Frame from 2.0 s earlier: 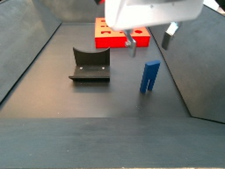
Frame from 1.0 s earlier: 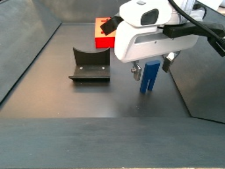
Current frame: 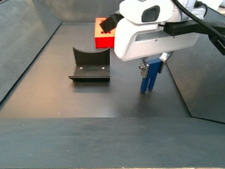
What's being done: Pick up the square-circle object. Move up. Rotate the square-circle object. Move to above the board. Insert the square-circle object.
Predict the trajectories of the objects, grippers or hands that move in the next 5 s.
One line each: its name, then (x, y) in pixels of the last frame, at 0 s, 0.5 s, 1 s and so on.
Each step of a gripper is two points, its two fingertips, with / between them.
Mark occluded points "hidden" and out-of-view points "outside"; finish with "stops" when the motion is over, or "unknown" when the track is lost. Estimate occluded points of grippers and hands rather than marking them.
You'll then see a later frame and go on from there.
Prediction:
blue two-pronged square-circle peg: (151, 74) (152, 65) (149, 44) (147, 21) (146, 3) (147, 4) stops
gripper: (145, 75)/(157, 72) (145, 67)/(157, 64) (144, 49)/(156, 47) (140, 18)/(151, 17) outside outside/(155, 0) outside/(156, 1) outside/(155, 2) outside/(153, 1) outside/(151, 2) outside/(148, 1)

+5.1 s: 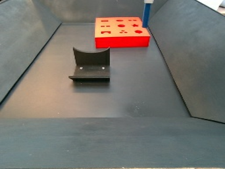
blue two-pronged square-circle peg: (148, 5) (148, 5) (148, 5) (148, 5) (148, 8) (148, 16) (144, 35) (142, 49) (140, 57) stops
gripper: outside/(148, 1) outside/(145, 1) outside/(143, 1) outside/(142, 0) outside (154, 13)/(140, 13) (150, 34)/(137, 34) (146, 50)/(135, 50) (152, 53)/(127, 53) (156, 36)/(128, 36) (155, 33)/(130, 36)

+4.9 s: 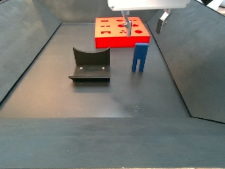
gripper: (156, 33)/(130, 35) (153, 31)/(133, 38) (149, 30)/(137, 39) (144, 29)/(142, 41) (140, 29)/(147, 41) (136, 29)/(152, 40) (132, 30)/(155, 39) (130, 32)/(157, 37) (129, 34)/(157, 35) (130, 39)/(157, 39) (129, 55)/(153, 55)

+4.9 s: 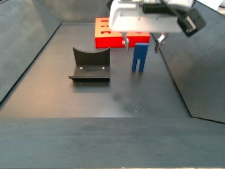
blue two-pronged square-circle peg: (140, 57) (139, 52) (137, 32) (136, 8) (136, 0) hidden hidden hidden hidden hidden hidden
gripper: (129, 52)/(154, 52) (132, 51)/(144, 51) (130, 33)/(143, 34) (128, 7)/(143, 8) outside outside outside outside outside outside outside

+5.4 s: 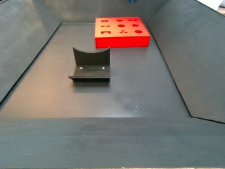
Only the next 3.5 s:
blue two-pronged square-circle peg: (134, 0) (132, 1) (133, 5) (133, 8) (133, 9) (133, 10) (133, 13) (134, 14)
gripper: outside outside (128, 3)/(136, 3) (129, 6)/(136, 6) (129, 7)/(137, 7) (128, 8)/(136, 7) (129, 12)/(137, 12) (131, 14)/(138, 13)

